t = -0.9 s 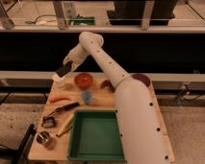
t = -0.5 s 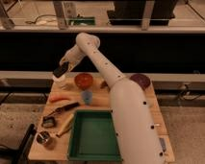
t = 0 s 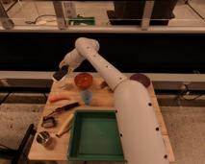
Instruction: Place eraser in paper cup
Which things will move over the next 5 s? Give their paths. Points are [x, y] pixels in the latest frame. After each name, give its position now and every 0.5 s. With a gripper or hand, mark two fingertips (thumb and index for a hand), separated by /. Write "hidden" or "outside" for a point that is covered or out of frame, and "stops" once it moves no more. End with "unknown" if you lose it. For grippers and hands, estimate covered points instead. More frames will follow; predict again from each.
black eraser: [61, 73] [60, 74] [59, 74] [58, 74] [56, 75] stops
human hand: outside outside outside [118, 7]/[117, 11] [121, 8]/[119, 12] [124, 5]/[122, 11] [124, 6]/[122, 12] outside outside outside outside
robot's right gripper: [60, 69]/[59, 69] [59, 71]/[58, 71] [58, 70]/[57, 70] [57, 70]/[56, 70] [55, 72]/[54, 71] [54, 72]/[53, 71] [54, 72]/[53, 72] [55, 73]/[54, 72] [55, 72]/[55, 72] [56, 73]/[55, 72] [59, 76]/[50, 69]

